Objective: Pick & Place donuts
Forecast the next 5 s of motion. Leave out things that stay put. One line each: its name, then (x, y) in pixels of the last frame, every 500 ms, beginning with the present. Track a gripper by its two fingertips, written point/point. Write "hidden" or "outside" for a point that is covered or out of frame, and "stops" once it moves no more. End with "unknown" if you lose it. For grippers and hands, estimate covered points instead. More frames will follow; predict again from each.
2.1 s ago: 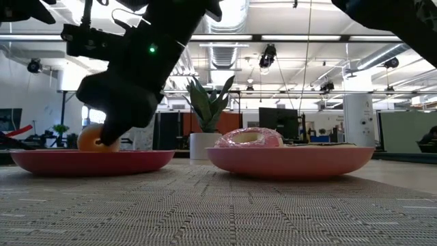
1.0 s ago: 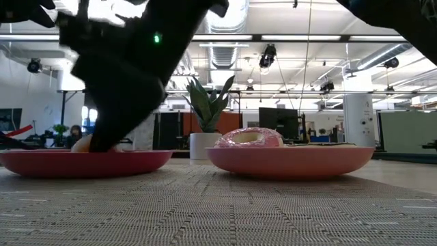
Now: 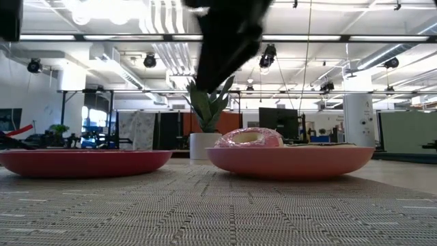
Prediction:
red frosted donut: hidden hidden hidden hidden hidden (59, 107) (67, 135) (63, 152) hidden hidden hidden
robot's left gripper: outside outside outside outside outside outside (70, 134)/(70, 134) (69, 147)/(70, 143) (71, 113)/(72, 106) (85, 31)/(85, 14) outside
robot's right gripper: (196, 90)/(205, 91) (244, 70)/(255, 77) (244, 75)/(255, 81) (244, 75)/(255, 81) (246, 77)/(256, 81) (247, 78)/(257, 82) (245, 79)/(255, 83) (243, 78)/(254, 82) (243, 78)/(254, 82) (229, 78)/(238, 87) outside/(241, 5)

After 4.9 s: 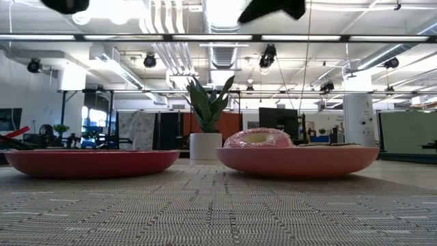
robot's left gripper: outside outside outside (87, 18)/(77, 4) (89, 78)/(83, 64) (74, 51)/(64, 36) (76, 59)/(67, 43) stops
robot's right gripper: (227, 7)/(237, 25) outside outside/(292, 24) outside outside/(327, 20) (333, 28)/(323, 48) (333, 52)/(324, 68) (343, 16)/(332, 36) outside (376, 25)/(353, 38) (374, 33)/(351, 45)

